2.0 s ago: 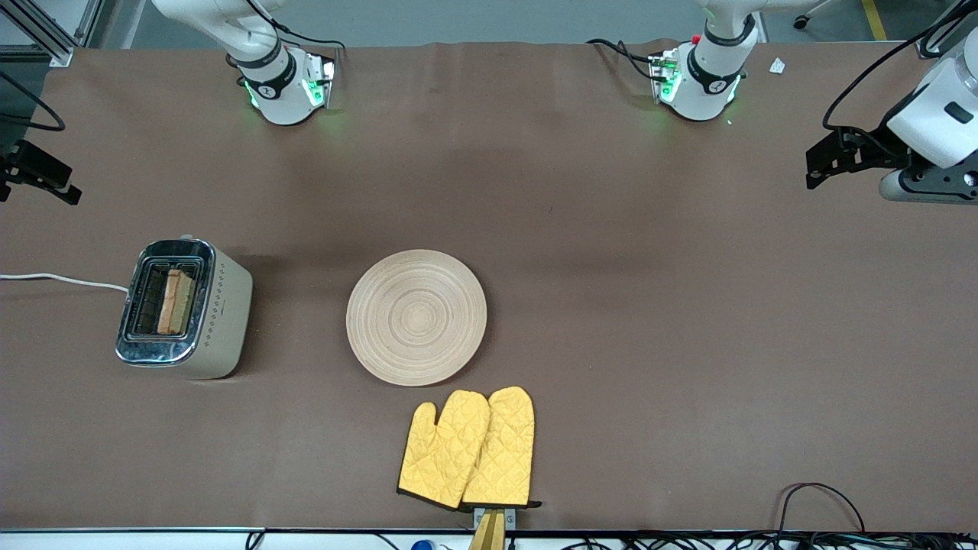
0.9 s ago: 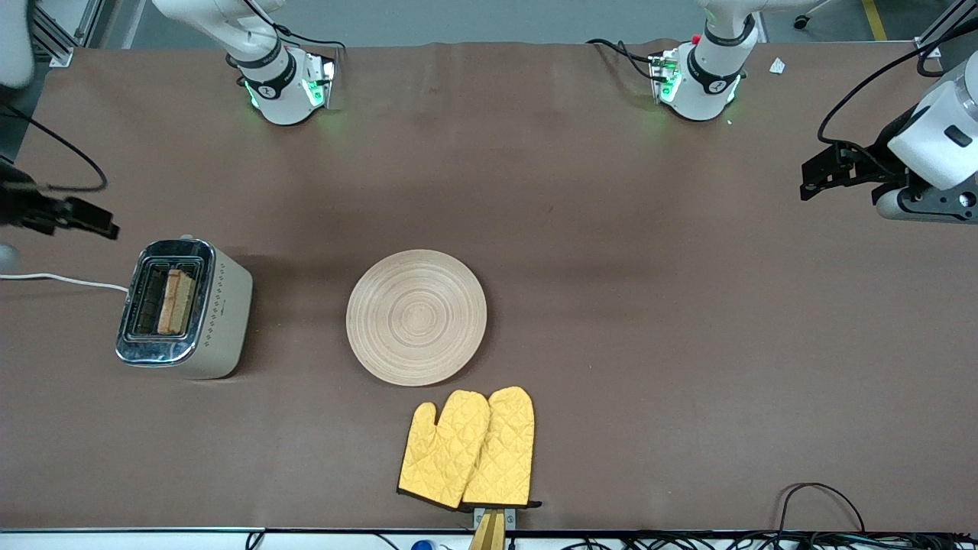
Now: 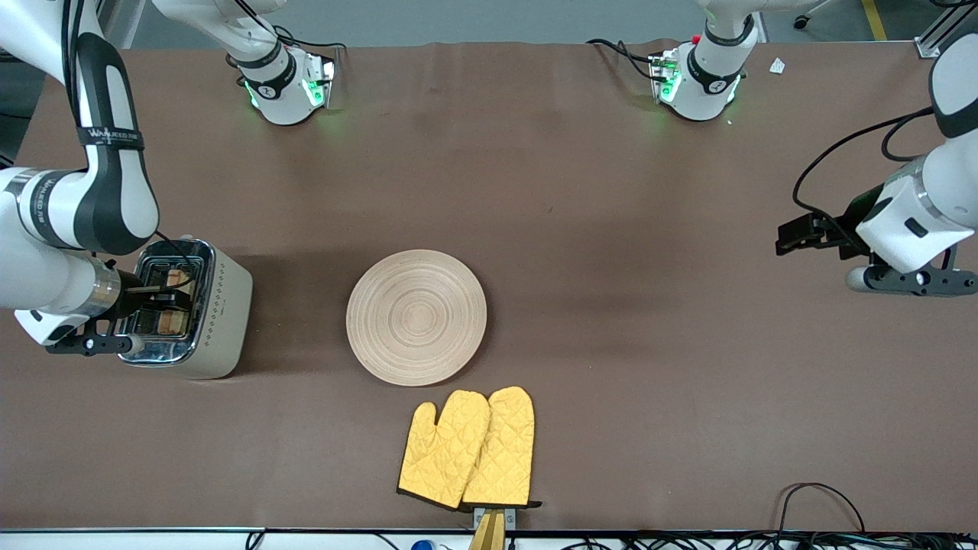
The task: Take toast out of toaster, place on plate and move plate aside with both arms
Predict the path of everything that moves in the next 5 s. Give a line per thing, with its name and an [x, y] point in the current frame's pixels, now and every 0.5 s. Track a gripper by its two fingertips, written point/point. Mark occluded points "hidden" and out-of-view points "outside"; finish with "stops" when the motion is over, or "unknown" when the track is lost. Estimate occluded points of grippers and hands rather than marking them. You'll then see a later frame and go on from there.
slice of toast: [176, 302] [175, 296] [205, 272] [332, 283] [390, 300] [411, 314] [431, 328] [431, 328] [431, 328] [431, 328] [490, 363]
round wooden plate: [416, 318] [416, 318] [416, 318] [416, 318] [416, 318] [416, 318] [416, 318] [416, 318] [416, 318] [416, 318] [474, 353]
robot's left gripper: [780, 249]/[838, 253] [750, 279]/[802, 283] [725, 297]/[768, 300] [692, 323]/[726, 323] [634, 342]/[655, 344] [559, 332]/[573, 338] [498, 321]/[510, 326] [491, 312]/[498, 316] [484, 310]/[491, 313] [477, 308]/[481, 310] [479, 317]/[481, 318]
robot's right gripper: [154, 306]/[186, 306] [160, 302]/[165, 302] [184, 268]/[189, 267] [327, 283]/[331, 283] [375, 297]/[391, 302] [322, 300]/[366, 321] [179, 292]/[227, 310] [49, 260]/[103, 265] [16, 199]/[80, 201] [25, 194]/[88, 198] [14, 191]/[78, 195]

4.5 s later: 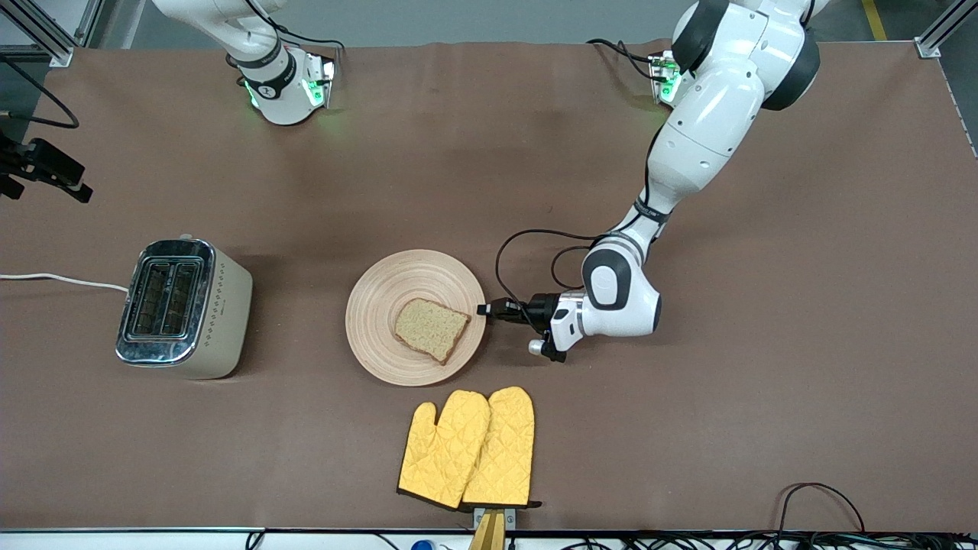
slice of toast: [431, 328] [495, 365] [559, 402] [630, 429] [720, 416] [755, 378] [756, 364] [750, 364] [744, 369] [739, 383] [727, 382]
round wooden plate: [416, 318] [478, 356] [541, 394] [610, 423] [702, 410] [738, 371] [740, 356] [735, 356] [731, 359] [727, 369] [725, 379]
robot's left gripper: [477, 308]/[481, 310] [480, 320]/[482, 321] [558, 370]/[561, 370] [685, 389]/[687, 389] [773, 375]/[773, 374] [803, 343]/[803, 343] [805, 331]/[805, 331] [795, 331]/[795, 331] [794, 343]/[796, 344] [789, 368]/[811, 360] [771, 338]/[819, 330]
robot's right gripper: [23, 194]/[86, 197] [13, 191]/[78, 195] [23, 192]/[90, 194] [24, 188]/[90, 191] [19, 187]/[85, 191] [15, 184]/[82, 187] [1, 184]/[68, 188] outside/[62, 202] [0, 198]/[68, 200] [8, 193]/[75, 195] [8, 194]/[76, 195]

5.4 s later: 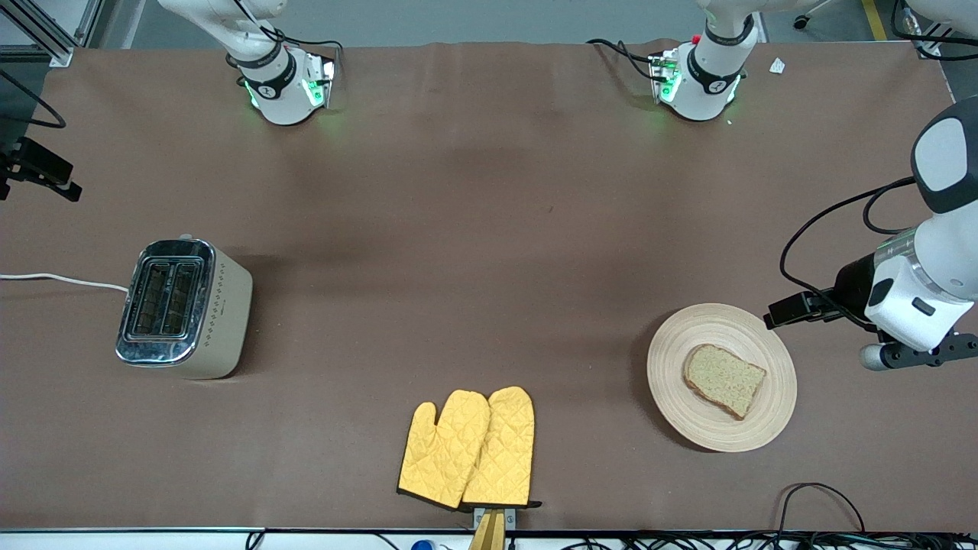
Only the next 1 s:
robot's left gripper: [769, 323]/[820, 316] [781, 288]/[843, 287] [817, 217]/[884, 220]

